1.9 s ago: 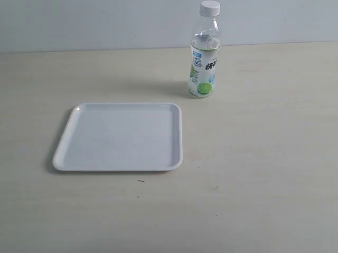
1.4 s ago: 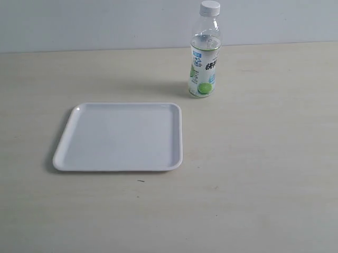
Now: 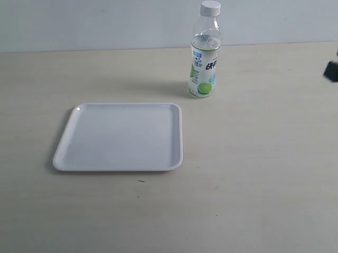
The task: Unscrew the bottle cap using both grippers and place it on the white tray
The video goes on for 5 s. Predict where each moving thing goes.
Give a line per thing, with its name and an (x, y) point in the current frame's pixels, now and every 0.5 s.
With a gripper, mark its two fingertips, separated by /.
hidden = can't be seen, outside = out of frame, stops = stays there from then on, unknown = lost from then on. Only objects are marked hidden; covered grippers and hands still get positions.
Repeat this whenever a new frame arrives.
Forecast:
clear plastic bottle with lime label: (205, 55) (205, 55) (205, 55) (205, 55) (205, 55) (198, 57) (191, 60) stops
white bottle cap: (210, 8) (210, 8) (210, 8) (210, 8) (210, 8) (197, 12) (184, 17) (183, 16) (185, 15) (185, 15) (181, 18)
robot's left gripper: outside outside outside outside outside outside outside outside outside outside (100, 4)/(103, 4)
robot's right gripper: (335, 53)/(335, 53) (238, 96)/(268, 74) (197, 77)/(224, 54) (194, 64)/(223, 48) (180, 75)/(206, 58) (185, 72)/(201, 62) (181, 80)/(194, 64) (181, 79)/(194, 65) (182, 79)/(195, 65) (182, 79)/(195, 65) (180, 82)/(193, 67)

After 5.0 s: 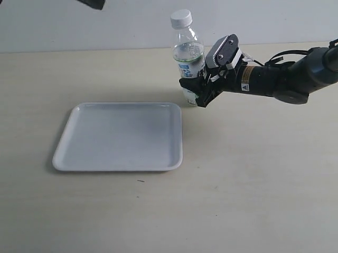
white bottle cap: (181, 18) (181, 18) (180, 19) (178, 21) (175, 23) (174, 25) (172, 26) stops
robot's left gripper: outside outside/(180, 0) outside/(189, 8) (167, 5)/(191, 16) (161, 13)/(185, 24) (160, 16)/(184, 26) (162, 18)/(183, 27) (163, 20)/(184, 29) (165, 21)/(184, 28) (163, 25)/(185, 23) (161, 29)/(183, 19)

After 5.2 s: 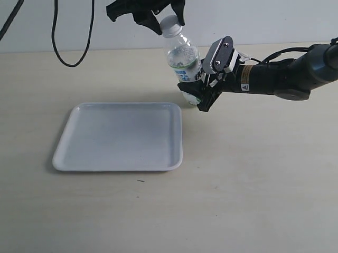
robot's left gripper: (161, 30)/(183, 19) (156, 31)/(194, 18) (158, 21)/(192, 29) (163, 13)/(189, 33) (166, 16)/(185, 32) (168, 19)/(183, 30) (163, 25)/(186, 23) (162, 30)/(185, 18) (154, 34)/(198, 15) (161, 21)/(197, 30) (168, 14)/(189, 37)

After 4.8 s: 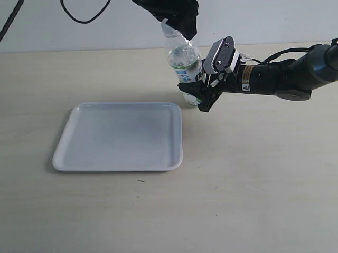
robot's left gripper: (166, 17)/(192, 35) (170, 12)/(187, 38) (169, 16)/(179, 30) (167, 18)/(182, 28) (163, 25)/(184, 22) (164, 31)/(186, 17) (165, 31)/(186, 17) (159, 32)/(204, 12) outside/(196, 12) outside/(187, 21) (163, 11)/(182, 28)

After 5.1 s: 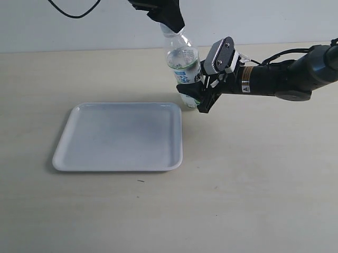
clear plastic bottle with lime label: (184, 65) (184, 65) (184, 65) (184, 65) (184, 65) (184, 65) (184, 65) (185, 65) (186, 65) (187, 64) (195, 60)
white bottle cap: (171, 24) (172, 24) (172, 24) (172, 24) (171, 24) (171, 23) (172, 23) (173, 22) (174, 20) (176, 14) (149, 50)
robot's left gripper: (165, 13)/(181, 27) (167, 21)/(180, 32) (165, 19)/(182, 33) (165, 18)/(183, 33) (164, 14)/(182, 29) (166, 15)/(179, 25) (165, 16)/(181, 22) (164, 22)/(185, 17) (165, 23)/(187, 12) (165, 17)/(188, 4) (142, 35)/(164, 35)
robot's right gripper: (177, 88)/(187, 70) (177, 88)/(187, 70) (177, 88)/(187, 70) (177, 88)/(187, 70) (177, 88)/(187, 70) (177, 88)/(187, 70) (177, 88)/(187, 70) (177, 87)/(187, 70) (177, 87)/(187, 70) (177, 87)/(187, 71) (181, 82)/(194, 68)

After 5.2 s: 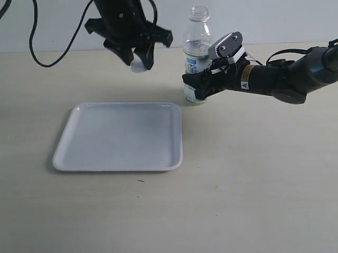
clear plastic bottle with lime label: (198, 59) (204, 56) (205, 56) (205, 56) (205, 56) (205, 56) stops
white bottle cap: (139, 65) (125, 118) (127, 124) stops
robot's left gripper: (131, 65)/(151, 69) (122, 115)/(139, 121) (125, 120)/(142, 127) (120, 119)/(147, 130) (117, 94)/(148, 107) (122, 92)/(151, 106) (95, 81)/(129, 97) (62, 74)/(104, 94) outside outside outside
robot's right gripper: (185, 78)/(200, 66) (189, 75)/(204, 66) (189, 75)/(204, 66) (189, 75)/(205, 66) (189, 73)/(207, 64) (187, 78)/(214, 62) (193, 87)/(221, 72) (197, 109)/(224, 99) (249, 71)/(250, 71) outside outside

